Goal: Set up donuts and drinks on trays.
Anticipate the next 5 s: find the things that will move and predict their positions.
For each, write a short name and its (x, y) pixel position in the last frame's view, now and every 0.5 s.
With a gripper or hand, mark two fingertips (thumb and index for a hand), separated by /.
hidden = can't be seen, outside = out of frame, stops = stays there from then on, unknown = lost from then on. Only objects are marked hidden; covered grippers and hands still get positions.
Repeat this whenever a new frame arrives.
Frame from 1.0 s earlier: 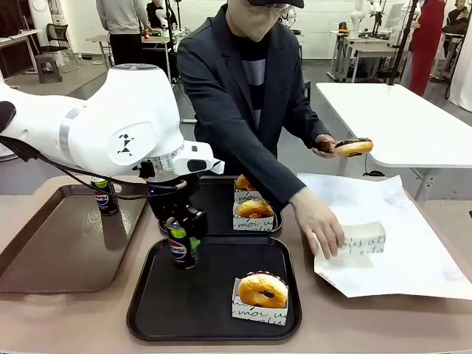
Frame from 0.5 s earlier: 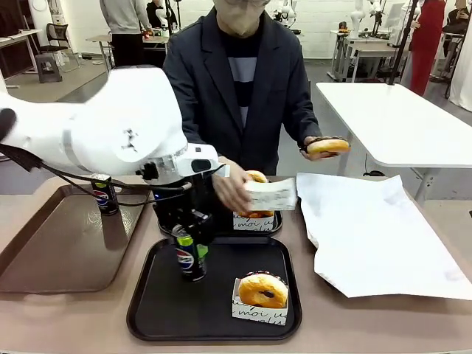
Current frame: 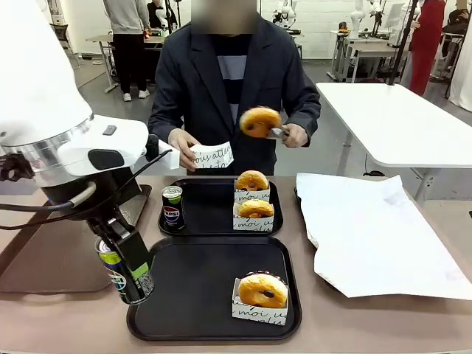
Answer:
Pepsi can: (125, 270) (135, 260) (150, 246) (160, 248) (134, 250) (76, 249) (91, 247) (124, 248) (157, 249) (177, 250) (177, 250)
chocolate-topped donut: (260, 122) (232, 131) (215, 137) (238, 196) (251, 235) (255, 245) stops
printed paper donut holder: (211, 156) (214, 154) (218, 149) (241, 210) (253, 246) (254, 252) stops
metal tongs: (274, 132) (265, 132) (263, 127) (303, 117) (319, 114) (311, 115) (300, 116) (292, 116) (284, 116) (283, 118) (293, 120)
hand on the left: (201, 145)/(195, 159) (201, 141)/(199, 154) (201, 136)/(204, 149) (225, 197)/(224, 211) (228, 208)/(228, 226) (211, 168)/(212, 180) (196, 166)/(193, 173) outside outside outside outside
hand on the right: (285, 129)/(285, 140) (271, 124)/(273, 138) (265, 121)/(269, 134) (299, 123)/(299, 134) (310, 123)/(308, 134) (302, 124)/(298, 135) (290, 127)/(285, 137) (283, 128)/(278, 137) (275, 129)/(271, 138) (275, 130)/(271, 139) (285, 132)/(281, 141)
robot's left gripper: (143, 273)/(125, 255) (146, 270)/(128, 253) (164, 248)/(145, 236) (182, 245)/(162, 238) (132, 255)/(113, 242) (75, 251)/(55, 238) (129, 244)/(110, 233) (186, 246)/(167, 236) (193, 253)/(165, 239) (195, 238)/(164, 226) (179, 241)/(145, 225)

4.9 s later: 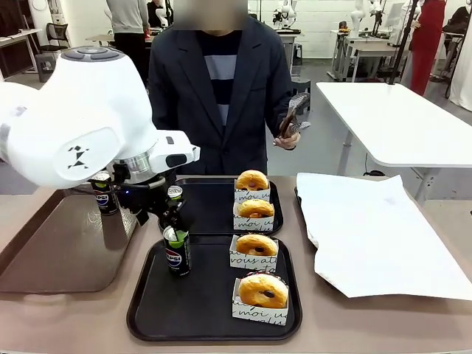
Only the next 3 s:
hand on the right: (285, 132)/(280, 141) (288, 132)/(282, 142) (288, 132)/(283, 142) (280, 131)/(287, 141) (280, 134)/(292, 140) stops
robot's left gripper: (182, 237)/(147, 223) (178, 243)/(143, 227) (170, 224)/(135, 216) (75, 178)/(47, 191) (16, 149)/(18, 179) (2, 181)/(8, 209) (2, 183)/(8, 212)

